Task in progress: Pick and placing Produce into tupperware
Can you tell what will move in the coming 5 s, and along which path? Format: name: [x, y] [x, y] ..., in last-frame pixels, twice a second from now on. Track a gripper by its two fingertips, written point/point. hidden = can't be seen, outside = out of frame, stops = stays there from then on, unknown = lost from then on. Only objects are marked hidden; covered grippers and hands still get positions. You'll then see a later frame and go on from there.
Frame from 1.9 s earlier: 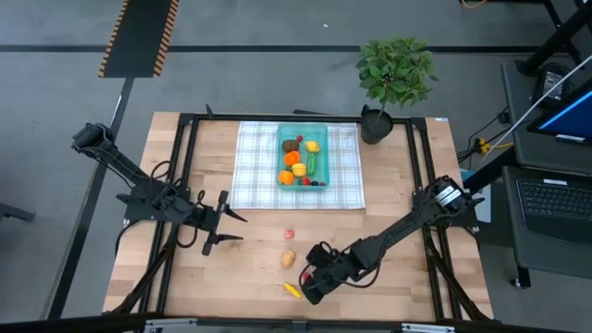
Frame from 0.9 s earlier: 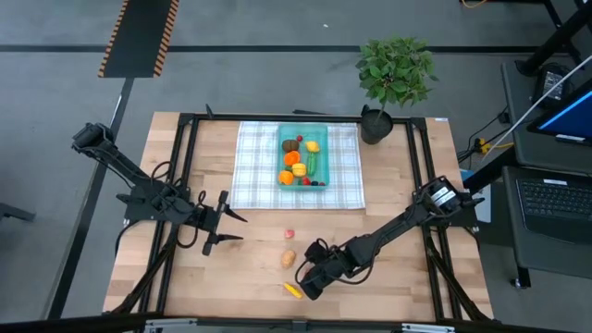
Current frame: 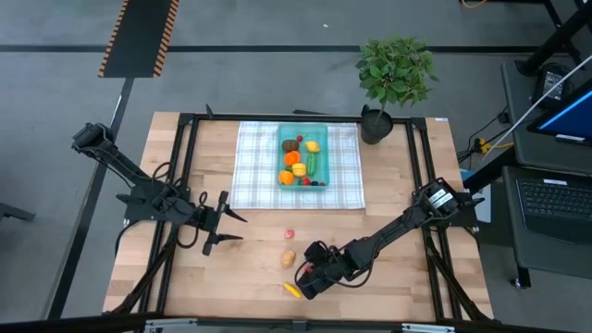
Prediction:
red strawberry: [310, 271] [310, 270] [310, 270] [306, 255] [301, 241] [297, 226] [302, 216] [306, 199] [305, 182] [303, 171] [302, 161]
robot's left gripper: [248, 223]/[243, 238] [248, 223]/[243, 238] [248, 223]/[243, 238] [248, 223]/[243, 238] [247, 223]/[243, 238] [247, 223]/[243, 237] [247, 222]/[243, 237] [248, 213]/[246, 228] [244, 181]/[249, 194] [247, 180]/[251, 192] [250, 177]/[254, 189]
robot's right gripper: [303, 275]/[313, 264] [307, 273]/[314, 265] [308, 272]/[313, 266] [302, 260]/[307, 253] [290, 232]/[295, 226] [293, 229]/[296, 222] [299, 220]/[301, 213] [301, 202]/[306, 195] [302, 185]/[307, 180] [299, 172]/[305, 168] [296, 162]/[302, 158]

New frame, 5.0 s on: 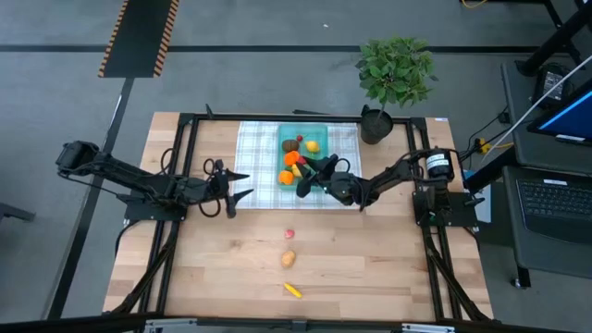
red strawberry: [302, 161] [304, 153] [306, 148] [304, 147] [302, 148] stops
robot's left gripper: [250, 177]/[254, 189] [250, 176]/[254, 189] [250, 176]/[254, 189] [251, 178]/[254, 190] [250, 177]/[254, 189] [250, 177]/[254, 189] [252, 180]/[254, 193] [255, 188]/[255, 202] [267, 191]/[267, 205] [281, 202]/[280, 216] [287, 218]/[286, 232]
robot's right gripper: [296, 162]/[302, 158] [296, 153]/[301, 149] [302, 154]/[307, 150] [302, 148]/[307, 143] [300, 153]/[305, 148] [299, 154]/[305, 147] [296, 148]/[305, 139] [302, 177]/[308, 162] [308, 202]/[310, 186] [323, 214]/[322, 196] [324, 216]/[323, 199]

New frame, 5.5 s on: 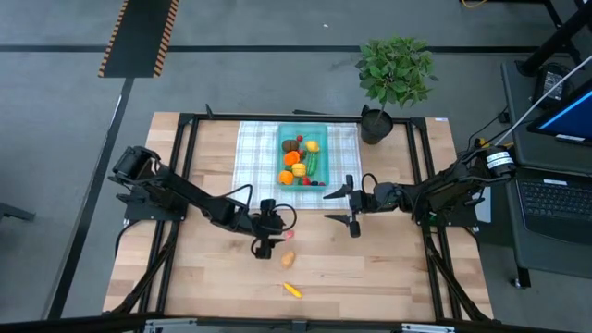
pink radish: [289, 234] [290, 233] [291, 232] [291, 232] [291, 232] hidden hidden [271, 203] [268, 200] [269, 188] [283, 176]
robot's left gripper: [286, 225]/[284, 239] [287, 222]/[287, 235] [291, 225]/[291, 237] [292, 224]/[292, 237] [294, 228]/[294, 234] [292, 222]/[292, 226] [278, 203]/[278, 206] [275, 202]/[275, 204] [273, 200]/[273, 203] [274, 188]/[274, 190] [276, 184]/[276, 186]

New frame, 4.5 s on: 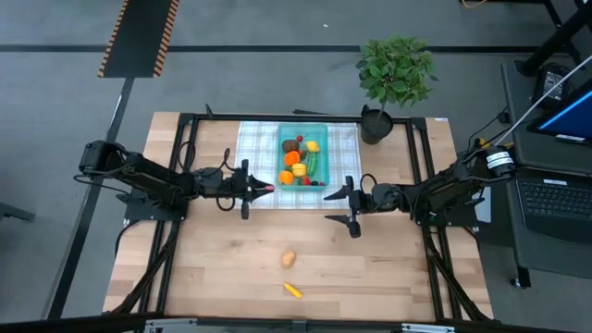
pink radish: [269, 188] [283, 176] [296, 165] [308, 158] [315, 158] [319, 163] stops
robot's left gripper: [274, 188]/[274, 190] [276, 184]/[276, 186] [294, 164]/[294, 166] [313, 156]/[313, 158] [319, 157]/[319, 160] [317, 151]/[320, 159] [313, 171]/[313, 179] [284, 195]/[284, 202] [266, 217]/[266, 222] [260, 233]/[259, 236] [252, 242]/[251, 244]
robot's right gripper: [325, 217]/[324, 200] [325, 217]/[324, 200] [324, 214]/[323, 197] [324, 215]/[323, 197] [324, 215]/[323, 198] [325, 218]/[323, 201] [325, 218]/[323, 201] [321, 217]/[320, 199] [315, 222]/[313, 203] [313, 247]/[309, 228] [310, 278]/[307, 259]

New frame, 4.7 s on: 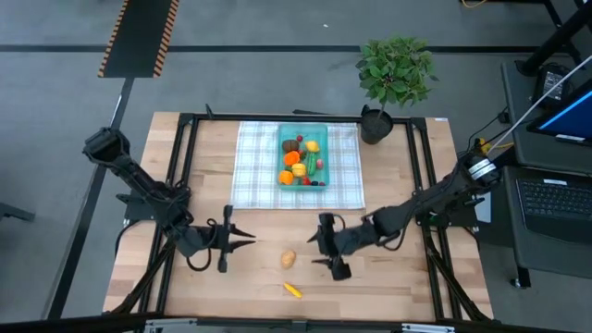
yellow baby corn: [292, 290] [292, 290] [292, 290] [292, 290] [292, 289] [290, 287] [288, 283] [295, 281] [303, 273] [302, 263] [314, 246]
robot's right gripper: [313, 261]/[309, 242] [305, 282]/[305, 263] [295, 298]/[298, 281] [294, 296]/[299, 279] [295, 287]/[300, 270] [297, 284]/[299, 268] [299, 278]/[299, 275] [308, 277]/[308, 277] [316, 272]/[316, 272] [307, 263]/[307, 263] [314, 247]/[314, 247]

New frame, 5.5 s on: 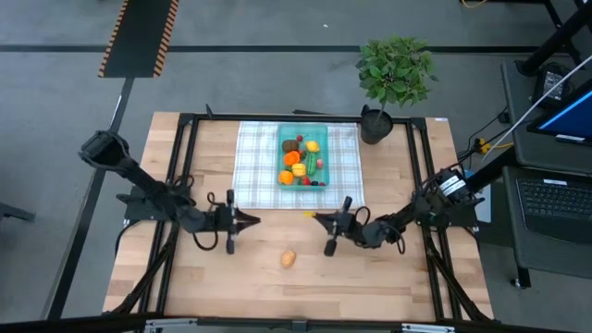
yellow baby corn: [312, 215] [315, 187] [315, 176] [312, 176] [310, 177] [307, 181] [306, 182] [305, 182] hidden hidden hidden
robot's left gripper: [261, 220]/[261, 221] [262, 202]/[262, 203] [264, 198]/[264, 198] [264, 198]/[264, 199] [263, 198]/[263, 199] [263, 198]/[264, 199] [263, 198]/[263, 200] [263, 199]/[263, 200] [262, 198]/[263, 201] [262, 204]/[262, 204] [253, 223]/[253, 225]
robot's right gripper: [313, 215]/[313, 215] [318, 186]/[318, 186] [310, 173]/[310, 173] [300, 169]/[300, 169] [308, 177]/[308, 177] [316, 181]/[316, 181] [316, 182]/[316, 180] [312, 183]/[313, 179] [312, 184]/[316, 172] [306, 189]/[309, 176] [312, 201]/[314, 187]

